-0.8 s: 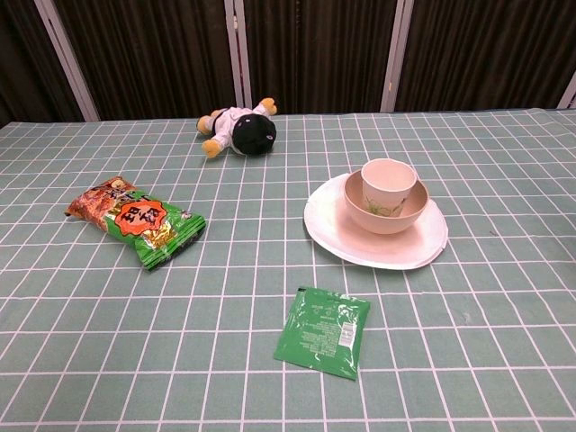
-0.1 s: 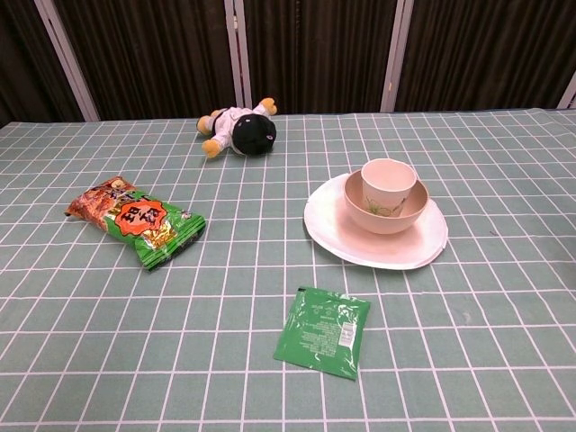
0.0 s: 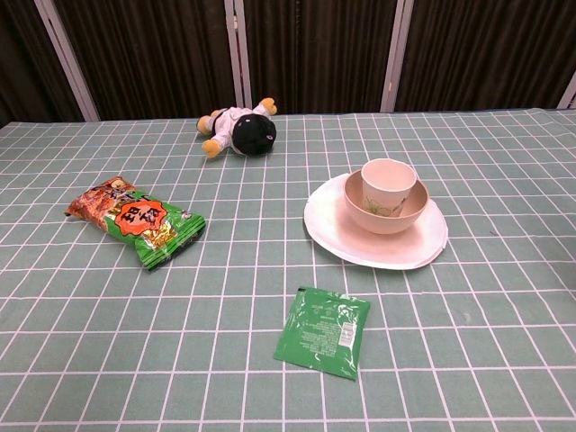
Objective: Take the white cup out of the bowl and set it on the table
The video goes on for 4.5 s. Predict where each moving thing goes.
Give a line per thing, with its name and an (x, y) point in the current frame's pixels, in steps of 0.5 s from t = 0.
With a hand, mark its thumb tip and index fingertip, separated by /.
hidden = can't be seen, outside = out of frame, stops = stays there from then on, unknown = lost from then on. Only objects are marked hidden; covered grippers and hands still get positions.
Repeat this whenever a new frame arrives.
white paper cup: (387, 192) (387, 192) (387, 192) (387, 192) (383, 190) (399, 142) (513, 140) (544, 175) (546, 206) (546, 206)
robot hand: outside (493, 180)/(475, 131) (407, 194)/(398, 161) (389, 201)/(385, 184) (388, 196)/(387, 188) (411, 142)/(410, 134) (532, 139)/(532, 130) (562, 174)/(559, 161) (564, 207)/(557, 190) outside

